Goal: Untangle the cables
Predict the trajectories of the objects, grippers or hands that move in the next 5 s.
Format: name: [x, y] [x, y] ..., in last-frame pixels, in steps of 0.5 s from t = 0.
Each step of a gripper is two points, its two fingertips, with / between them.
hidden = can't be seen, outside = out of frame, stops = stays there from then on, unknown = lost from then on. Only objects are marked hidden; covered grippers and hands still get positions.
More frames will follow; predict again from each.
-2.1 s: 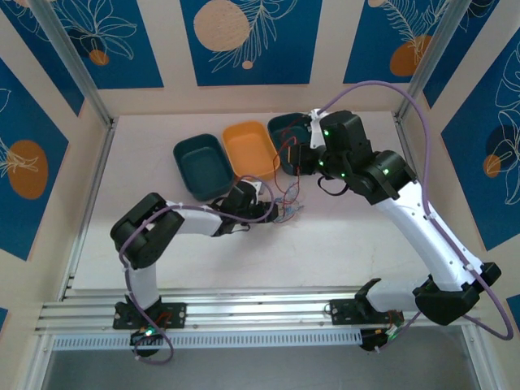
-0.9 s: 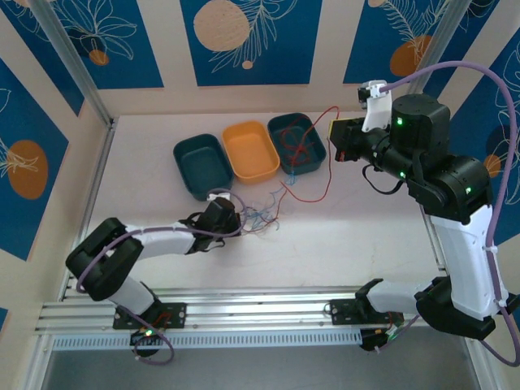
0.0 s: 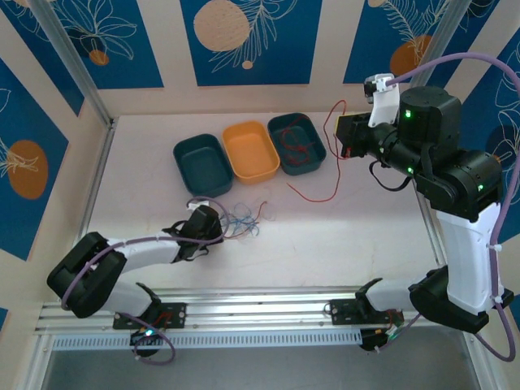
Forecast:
red cable: [327, 158] [320, 154] [305, 134] [306, 128] [303, 134] [299, 139] [297, 143] stops
blue cable: [243, 218] [244, 245] stops
robot's left gripper: [215, 230]/[216, 230] [207, 227]/[222, 224] [197, 215]/[223, 211] [187, 211]/[215, 208] [186, 213]/[214, 210] [187, 215]/[216, 212] [190, 216]/[218, 214] [192, 216]/[220, 214] [194, 214]/[222, 212] stops
robot's right gripper: [340, 119]/[341, 119] [331, 115]/[332, 115] [312, 95]/[313, 95] [312, 83]/[312, 83] [304, 89]/[304, 89] [301, 111]/[302, 111] [298, 135]/[298, 135] [293, 143]/[293, 143] [295, 139]/[303, 139] [296, 125]/[312, 127] [290, 121]/[318, 124]

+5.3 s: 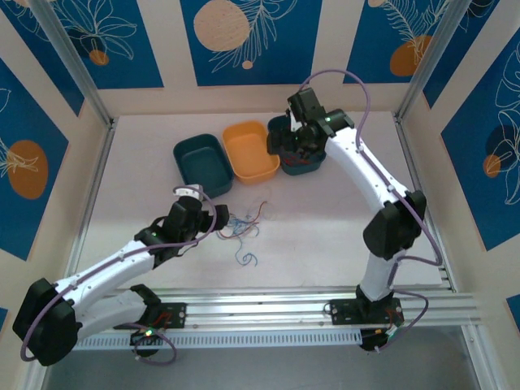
red cable: [243, 225] [243, 225] [243, 225] [243, 225] [243, 225] [247, 221] [257, 214] [262, 195] [257, 185] [256, 170] [260, 156]
blue cable: [244, 245] [244, 245] [244, 245] [244, 245] [244, 245] [247, 242] [254, 240] [258, 228] [260, 217] [260, 212] [260, 210]
blue cable: [240, 225] [240, 225] [240, 225] [240, 225] [242, 225] [251, 226] [264, 225] [266, 217] [262, 214] [264, 208] [264, 204]
robot's left gripper: [194, 211]/[222, 208] [193, 213]/[220, 207] [194, 217]/[220, 209] [197, 219]/[223, 212] [199, 221]/[225, 214] [204, 223]/[230, 220] [212, 222]/[238, 220] [212, 210]/[237, 210] [233, 205]/[251, 211] [238, 210]/[252, 212] [238, 215]/[253, 216]
robot's right gripper: [276, 147]/[305, 146] [265, 193]/[290, 194] [262, 207]/[272, 209] [254, 211]/[264, 213] [255, 213]/[256, 214] [252, 201]/[252, 201] [255, 189]/[255, 189] [263, 170]/[263, 170] [257, 161]/[258, 161] [256, 154]/[257, 154] [260, 137]/[260, 137]

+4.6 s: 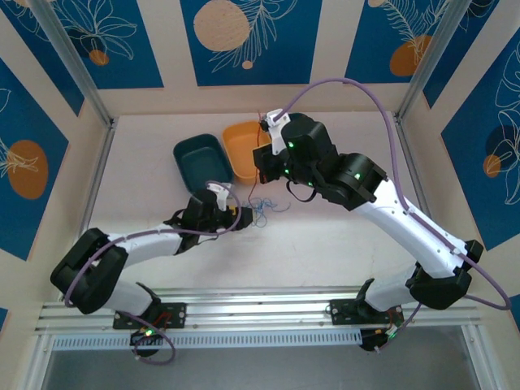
red cable: [256, 167] [261, 154] [273, 141] [279, 138] [280, 142] [282, 144] [289, 134] [296, 125] [301, 106] [301, 105] [303, 119]
blue cable: [260, 211] [260, 210] [259, 206] [264, 207] [272, 213] [278, 219] [280, 227] [282, 235] stops
blue cable: [265, 207] [264, 203] [260, 203] [263, 205] [272, 210] [280, 215] [286, 221] [292, 226] stops
white cable: [255, 218] [255, 219] [255, 221] [254, 224] [254, 229] [255, 233] [256, 235] stops
robot's left gripper: [238, 211]/[252, 213] [238, 216]/[253, 216] [237, 217]/[253, 217] [237, 216]/[254, 217] [240, 200]/[258, 209] [256, 200]/[272, 206] [266, 212]/[278, 215] [249, 209]/[270, 214] [224, 200]/[249, 206] [213, 203]/[240, 209] [213, 204]/[240, 210]
robot's right gripper: [257, 152]/[257, 151] [261, 136]/[262, 136] [274, 120]/[274, 120] [284, 120]/[284, 120] [282, 125]/[282, 125] [282, 129]/[282, 128] [282, 126]/[283, 125] [302, 105]/[302, 105] [312, 68]/[313, 68] [316, 67]/[316, 67] [313, 92]/[313, 92]

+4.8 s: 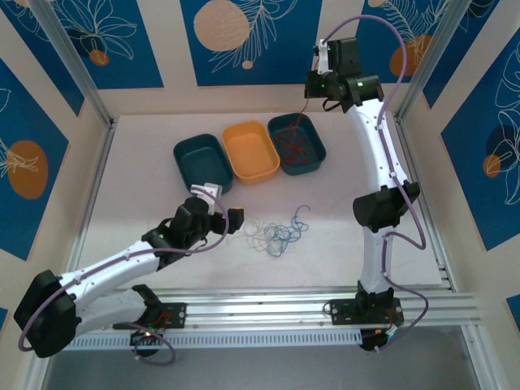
red cable: [302, 111] [304, 130] [300, 136] [296, 142] stops
robot's right gripper: [313, 82]/[313, 82] [314, 112]/[314, 112] [311, 129]/[311, 129] [306, 139]/[306, 139] [301, 146]/[301, 146] [300, 140]/[307, 138] [305, 134]/[308, 134] [305, 136]/[309, 135] [313, 138]/[320, 137] [318, 151]/[324, 150] [309, 155]/[309, 155]

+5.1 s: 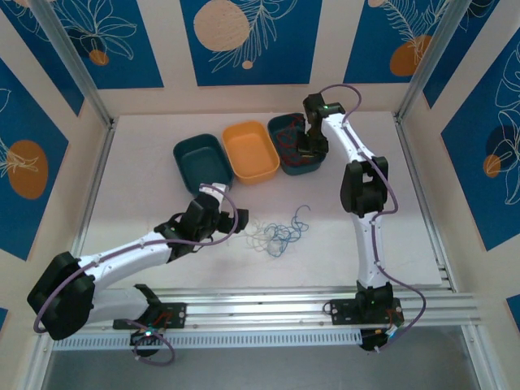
robot's left gripper: [216, 206]/[243, 211] [216, 206]/[243, 211] [216, 206]/[243, 211] [217, 206]/[243, 211] [219, 207]/[245, 212] [235, 215]/[260, 219] [265, 217]/[280, 222] [278, 216]/[287, 225] [277, 226]/[281, 232] [282, 227]/[282, 228] [284, 209]/[284, 209]
robot's right gripper: [305, 156]/[306, 156] [298, 152]/[299, 152] [298, 160]/[298, 160] [297, 149]/[306, 149] [304, 170]/[315, 171] [302, 216]/[315, 219] [305, 218]/[324, 225] [314, 206]/[339, 218] [328, 200]/[352, 215] [327, 200]/[350, 215] [316, 201]/[338, 213]

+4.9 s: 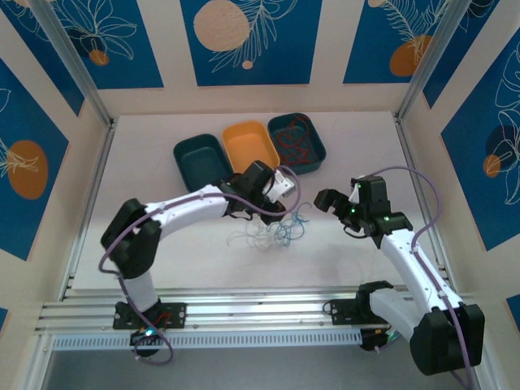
blue cable: [284, 229] [282, 221] [279, 214] [279, 200] [272, 188] [266, 179] [262, 171] [260, 167] [261, 144] [260, 124] [249, 120]
blue cable: [293, 224] [289, 225] [284, 226] [281, 223] [281, 222] [279, 220] stops
robot's left gripper: [284, 215]/[284, 215] [278, 195]/[279, 195] [273, 185]/[273, 185] [274, 173]/[274, 173] [268, 166]/[268, 166] [255, 145]/[255, 145] [251, 136]/[251, 136] [253, 133]/[253, 133] [241, 110]/[241, 111] [221, 86]/[221, 86] [231, 84]/[231, 84]
robot's right gripper: [319, 201]/[341, 214] [297, 206]/[317, 209] [293, 206]/[314, 207] [279, 213]/[297, 211] [291, 213]/[301, 213] [292, 214]/[301, 214] [285, 215]/[297, 211] [266, 217]/[275, 212] [274, 217]/[275, 216] [283, 224]/[284, 224] [286, 217]/[286, 217]

